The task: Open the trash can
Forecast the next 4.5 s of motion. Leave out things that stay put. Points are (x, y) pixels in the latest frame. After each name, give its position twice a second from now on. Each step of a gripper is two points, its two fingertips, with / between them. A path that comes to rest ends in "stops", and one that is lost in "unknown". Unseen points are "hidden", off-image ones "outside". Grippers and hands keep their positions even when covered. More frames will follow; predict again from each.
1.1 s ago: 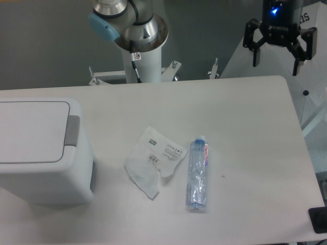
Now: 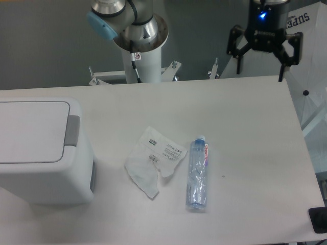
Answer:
gripper: (280, 79)/(241, 73) (238, 93)/(198, 88) (182, 109)/(142, 104) (144, 131)/(102, 128) (124, 135)/(84, 131) (119, 136)/(80, 132) (116, 138)/(77, 133) stops

